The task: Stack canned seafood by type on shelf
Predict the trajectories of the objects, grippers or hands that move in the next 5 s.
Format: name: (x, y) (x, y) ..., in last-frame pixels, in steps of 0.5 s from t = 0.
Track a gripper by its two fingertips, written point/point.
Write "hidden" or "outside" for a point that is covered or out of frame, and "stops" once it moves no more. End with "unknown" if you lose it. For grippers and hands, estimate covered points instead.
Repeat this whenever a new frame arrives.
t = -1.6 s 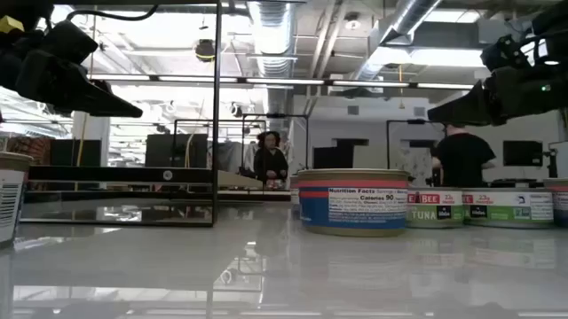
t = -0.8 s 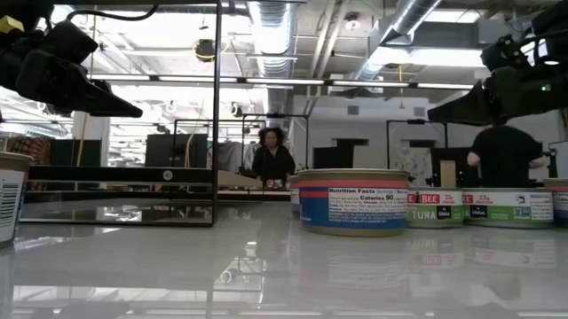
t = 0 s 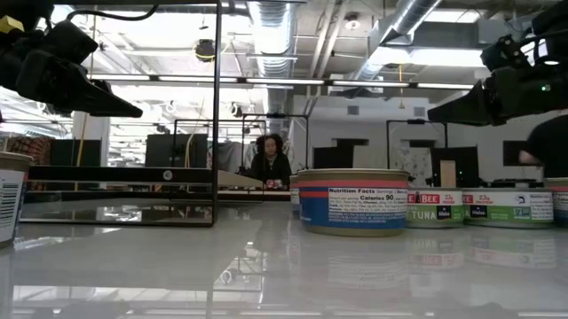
robot's left gripper: (139, 115)/(128, 113) (139, 115)/(128, 113) (143, 106)/(133, 101) (149, 77)/(143, 56) (149, 77)/(143, 55) (144, 94)/(134, 74) (144, 97)/(139, 75) (157, 69)/(147, 52) (168, 14)/(149, 4) outside outside
robot's right gripper: (427, 117)/(428, 118) (427, 117)/(428, 118) (427, 117)/(428, 118) (427, 115)/(427, 118) (426, 109)/(427, 113) (425, 93)/(425, 96) (423, 72)/(424, 77) (422, 65)/(421, 72) (420, 55)/(417, 64) (397, 50)/(395, 58) (370, 46)/(369, 53)

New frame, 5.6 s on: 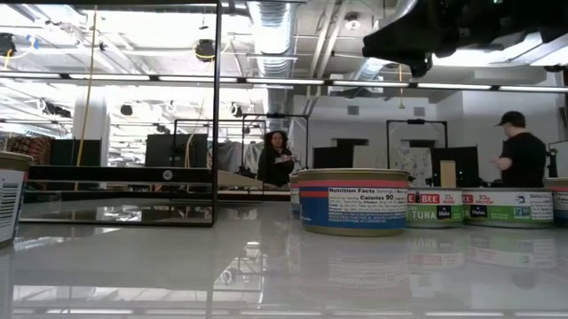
blue and pink salmon can: (0, 202) (60, 203) (119, 203) (184, 203) (254, 202) stops
black metal shelf: (106, 113) (106, 113) (106, 113) (113, 114) (137, 116) (140, 117) (140, 117) (132, 115) (124, 113) (107, 111) (99, 113)
robot's left gripper: outside outside outside (220, 143)/(164, 162) (306, 53)/(287, 52) (206, 1)/outside (185, 25)/(173, 17) (152, 53)/(145, 51) (111, 48)/(111, 48) (49, 37)/(48, 37) (70, 40)/(56, 34)
robot's right gripper: (365, 44)/(363, 52) (373, 33)/(371, 41) (372, 33)/(370, 41) (378, 22)/(375, 31) (419, 17)/(411, 29) (402, 15)/(394, 28) (385, 11)/(379, 24) (384, 11)/(378, 23) (384, 11)/(378, 23) (382, 4)/(375, 16) (383, 4)/(376, 17)

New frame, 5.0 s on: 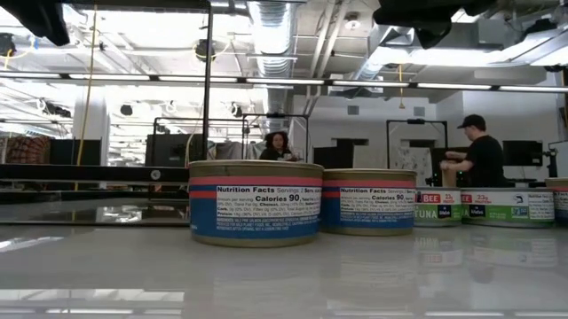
gold-lidded salmon can: hidden hidden hidden hidden hidden (373, 183) (374, 183) (376, 183) (377, 183) (358, 153) (314, 81)
robot's left gripper: (70, 40)/(56, 34) outside outside outside outside outside outside outside outside (206, 2)/outside (231, 7)/(230, 1)
robot's right gripper: (383, 4)/(376, 17) (363, 52)/(359, 62) (364, 149)/(366, 154) (370, 176)/(371, 180) (369, 190)/(370, 192) (380, 193)/(381, 194) (385, 144)/(387, 147) (367, 148)/(380, 149) (380, 180)/(390, 176) (371, 177)/(374, 174) (314, 62)/(316, 61)

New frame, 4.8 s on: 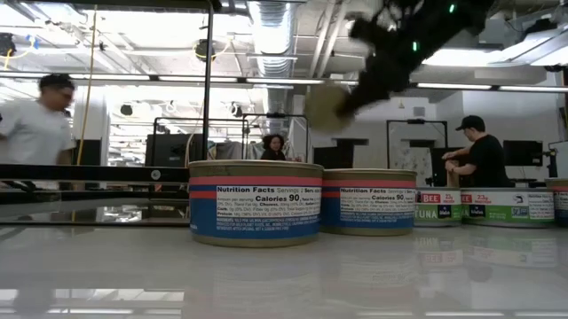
gold-lidded salmon can: (329, 109) (292, 38) (282, 35) (272, 31) (242, 67) (213, 104) (194, 131) (191, 144) (186, 156) (182, 156) (179, 156)
robot's left gripper: (217, 7)/outside (246, 12)/(246, 11) (268, 12)/(268, 17) (264, 16)/(262, 19) (205, 54)/(202, 60) (193, 97)/(185, 106) (198, 120)/(191, 130) (196, 126)/(190, 136) (192, 131)/(184, 142) (191, 119)/(183, 127) (188, 124)/(183, 127)
robot's right gripper: (334, 108)/(335, 105) (297, 50)/(300, 47) (279, 39)/(283, 35) (280, 43)/(284, 39) (318, 43)/(326, 38) (317, 37)/(327, 36) (316, 34)/(326, 34) stops

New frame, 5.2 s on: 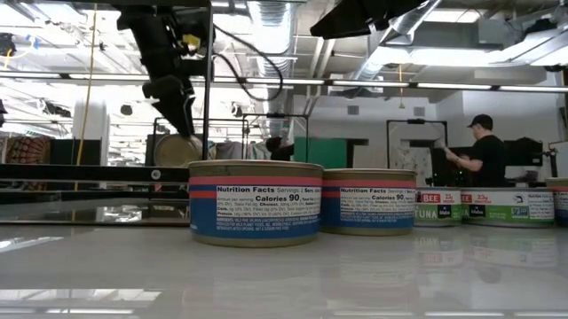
gold-lidded salmon can: (178, 156) (188, 154) (197, 151) (207, 149) (202, 152) (197, 155) (193, 163) stops
robot's left gripper: (189, 133)/(185, 135) (182, 143)/(174, 148) (203, 127)/(198, 136) (210, 136)/(205, 146) (204, 136)/(199, 148) (204, 139)/(198, 152) (190, 146)/(178, 161) (196, 83)/(190, 87) (195, 32)/(186, 30) (202, 28)/(196, 26) (213, 55)/(205, 56)
robot's right gripper: (312, 34)/(323, 38) (313, 39)/(324, 42) (311, 41)/(322, 45) (312, 43)/(322, 46) (312, 42)/(322, 46) (311, 41)/(322, 45) (311, 41)/(322, 45) (320, 57)/(326, 59) (335, 154)/(344, 163) (328, 186)/(339, 192) (342, 194)/(344, 194)

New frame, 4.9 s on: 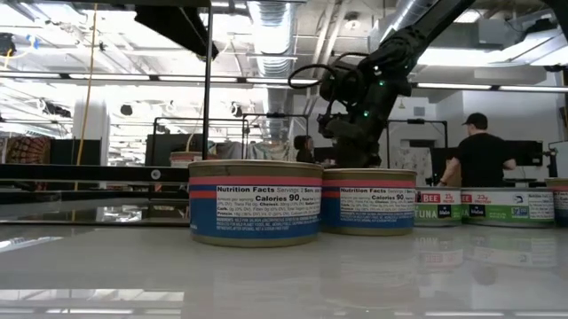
silver-lidded tuna can: hidden hidden hidden hidden hidden hidden (414, 186) (420, 186) (394, 170) (320, 95) (288, 51)
robot's left gripper: (213, 53)/(204, 54) (219, 39)/(211, 38) (220, 35)/(212, 33) (218, 37)/(209, 35) (216, 39)/(207, 38) (216, 40)/(206, 39) (220, 36)/(212, 35) (218, 37)/(210, 37) (220, 36)/(210, 32) (244, 31)/(242, 28) (241, 9)/(238, 9)
robot's right gripper: (337, 191)/(341, 193) (352, 196)/(352, 196) (361, 196)/(362, 197) (377, 196)/(377, 196) (396, 198)/(397, 198) (404, 188)/(408, 190) (409, 141)/(418, 146) (425, 181)/(434, 179) (403, 173)/(405, 171) (314, 61)/(314, 59) (282, 87)/(283, 80)

